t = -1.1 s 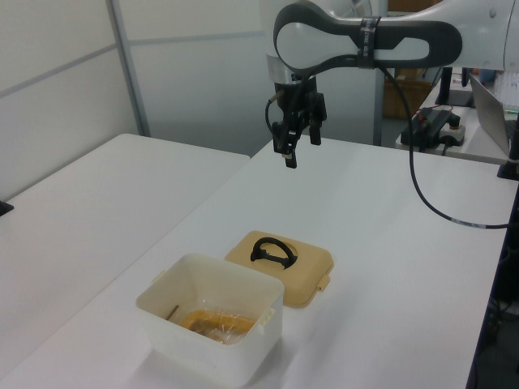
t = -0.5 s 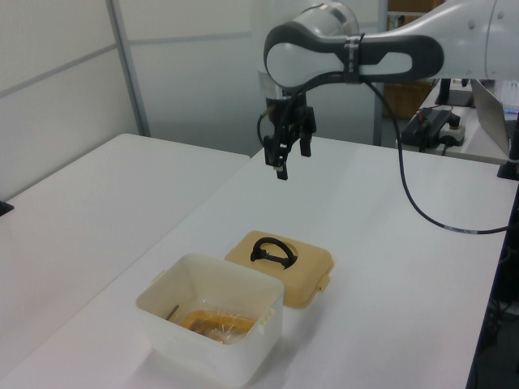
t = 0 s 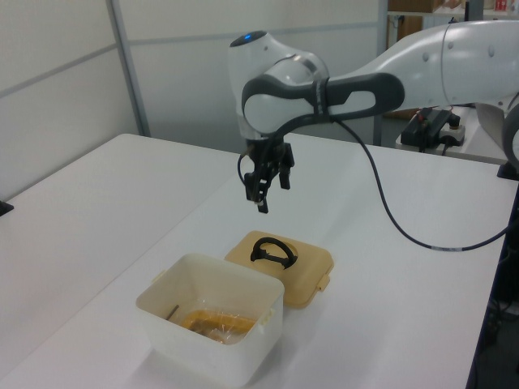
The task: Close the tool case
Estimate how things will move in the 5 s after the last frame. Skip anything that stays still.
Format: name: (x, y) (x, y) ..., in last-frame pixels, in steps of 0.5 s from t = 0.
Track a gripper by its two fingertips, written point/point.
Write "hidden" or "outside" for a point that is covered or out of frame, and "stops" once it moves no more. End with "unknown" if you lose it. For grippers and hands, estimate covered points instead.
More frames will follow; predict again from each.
tan lid with black handle: (277, 267) (277, 267) (277, 267) (277, 267) (276, 268) (281, 250) (282, 224) (267, 222) (245, 240) (227, 265) (213, 284)
gripper: (286, 189)/(265, 211) (277, 213)/(258, 236) (275, 233)/(257, 257) (271, 244)/(259, 259) (270, 247)/(268, 250) (276, 226)/(274, 229) (280, 193)/(278, 195) (267, 198)/(264, 200) (243, 209)/(241, 211) (224, 235)/(221, 238) (213, 254)/(209, 257)

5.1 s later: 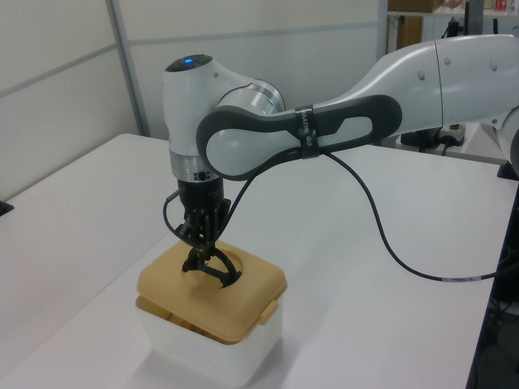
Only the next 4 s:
tan lid with black handle: (211, 287) (202, 294) (207, 301) stops
gripper: (210, 254)/(207, 257) (198, 258)/(192, 263) (208, 245)/(184, 264) (233, 218)/(204, 243) (278, 179)/(254, 203) (303, 155)/(280, 177) (312, 147)/(288, 169) stops

